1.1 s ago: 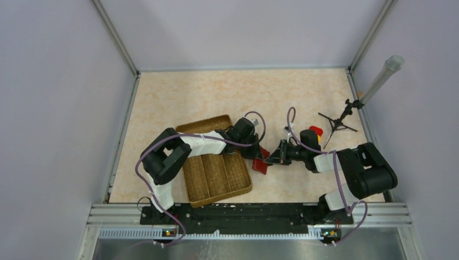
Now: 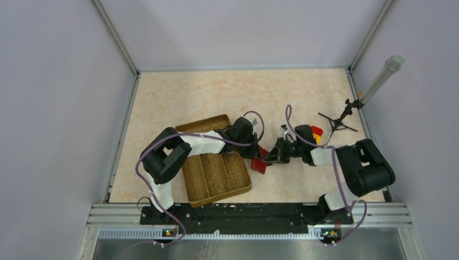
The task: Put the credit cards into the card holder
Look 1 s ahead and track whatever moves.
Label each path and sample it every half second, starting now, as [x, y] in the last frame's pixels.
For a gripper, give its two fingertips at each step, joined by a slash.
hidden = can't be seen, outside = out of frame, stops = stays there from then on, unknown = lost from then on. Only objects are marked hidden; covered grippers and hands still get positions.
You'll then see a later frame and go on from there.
robot's left gripper: [260, 159]/[262, 159] [259, 156]/[265, 156] [245, 129]/[262, 130]
robot's right gripper: [262, 161]/[262, 161] [262, 158]/[266, 159] [284, 139]/[297, 141]

